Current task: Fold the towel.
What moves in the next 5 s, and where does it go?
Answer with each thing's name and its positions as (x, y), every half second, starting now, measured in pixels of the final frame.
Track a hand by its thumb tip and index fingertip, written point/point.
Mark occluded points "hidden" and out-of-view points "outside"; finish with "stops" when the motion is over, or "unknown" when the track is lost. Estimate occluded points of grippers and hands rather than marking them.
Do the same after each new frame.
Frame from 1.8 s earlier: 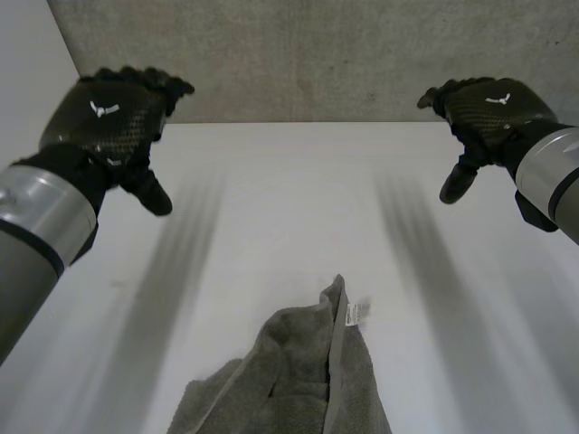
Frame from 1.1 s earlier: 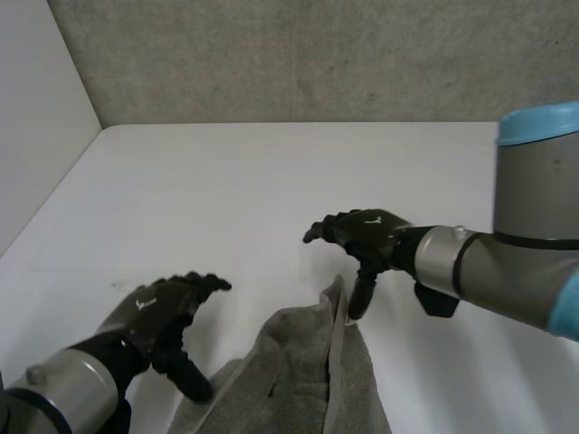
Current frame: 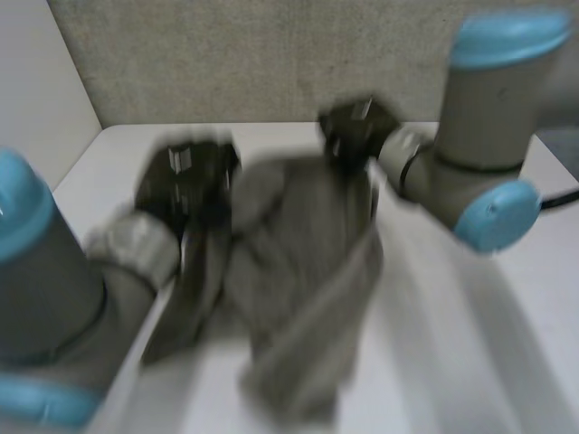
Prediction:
gray towel: (279, 273) (261, 238) (251, 229) (252, 233) (260, 230) (264, 241) (273, 248) (281, 248) (286, 247) stops
left hand: (220, 207)/(233, 178) (231, 248)/(245, 209) (231, 278)/(248, 211) (196, 302)/(213, 224) (172, 283)/(185, 237) (173, 239)/(185, 220) (180, 227)/(194, 178) (189, 283)/(206, 218) (189, 287)/(205, 248) (180, 272)/(191, 246) (175, 261)/(184, 237)
right hand: (344, 175)/(330, 154) (355, 226)/(339, 208) (372, 251)/(356, 229) (396, 252)/(380, 229) (414, 240)/(401, 220) (422, 221)/(405, 202) (422, 218)/(402, 198) (420, 228)/(400, 207) (418, 237)/(398, 215) (416, 241)/(397, 219) (415, 245)/(396, 223)

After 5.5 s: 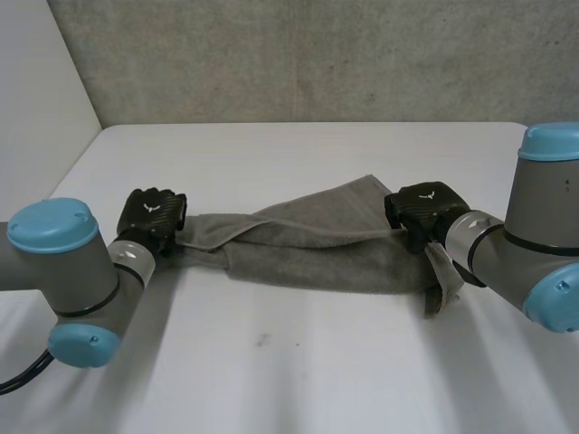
gray towel: (290, 246) (290, 246) (290, 246) (272, 228) (277, 214) (323, 235) (315, 233) (307, 232) (306, 231) (305, 222) (304, 183)
left hand: (171, 251)/(181, 227) (169, 240)/(180, 217) (175, 253)/(184, 231) (147, 205)/(157, 178) (115, 134)/(127, 101) (135, 161)/(146, 132) (131, 174)/(141, 150) (127, 186)/(136, 167) (115, 187)/(124, 170) (97, 172)/(105, 156) (57, 109)/(67, 90)
right hand: (414, 249)/(395, 227) (413, 251)/(394, 230) (413, 251)/(394, 230) (442, 209)/(421, 187) (491, 151)/(465, 129) (491, 178)/(462, 157) (463, 227)/(435, 203) (435, 276)/(408, 249) (457, 289)/(448, 262) (497, 267)/(504, 240) (555, 138)/(558, 111)

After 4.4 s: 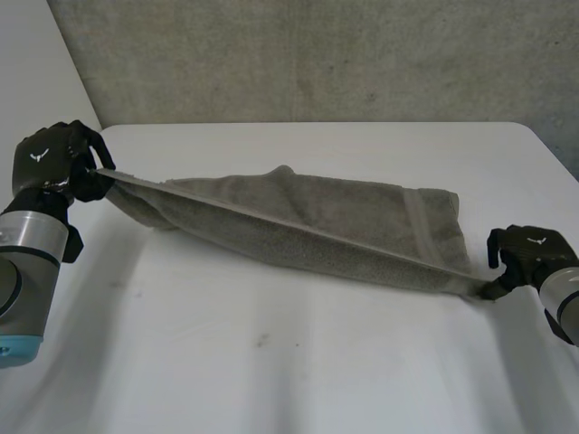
gray towel: (306, 230) (304, 191) (307, 152) (317, 113) (301, 168) (307, 236) (316, 263) (317, 261) (317, 260) (317, 260) (401, 271)
left hand: (105, 184)/(112, 169) (65, 121)/(75, 104) (55, 61)/(65, 46) (90, 6)/(98, 0) (103, 136)/(111, 125) (95, 216)/(105, 200) (124, 231)/(131, 211) (150, 234)/(152, 178) (151, 236)/(153, 161) (147, 239)/(149, 151) (148, 242)/(150, 153)
right hand: (485, 293)/(493, 266) (544, 164)/(547, 136) (577, 87)/(577, 59) outside outside (543, 229)/(524, 210) (507, 231)/(488, 210) (476, 225)/(444, 175) (483, 252)/(455, 203) (497, 288)/(476, 249) outside

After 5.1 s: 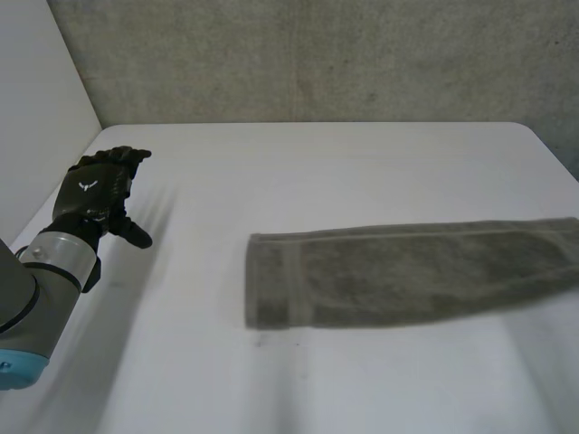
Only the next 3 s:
gray towel: (422, 274) (389, 275) (355, 276) (344, 276) (329, 279) (321, 282) (324, 284)
left hand: (148, 243)/(150, 154) (153, 248)/(156, 158) (158, 253)/(162, 163) (167, 257)/(172, 166) (172, 253)/(178, 159) (223, 271)/(232, 181) (292, 299)/(302, 216)
right hand: outside outside (414, 306)/(378, 247) (432, 282)/(403, 234) (347, 310)/(309, 271) (323, 321)/(288, 265) (377, 297)/(357, 219)

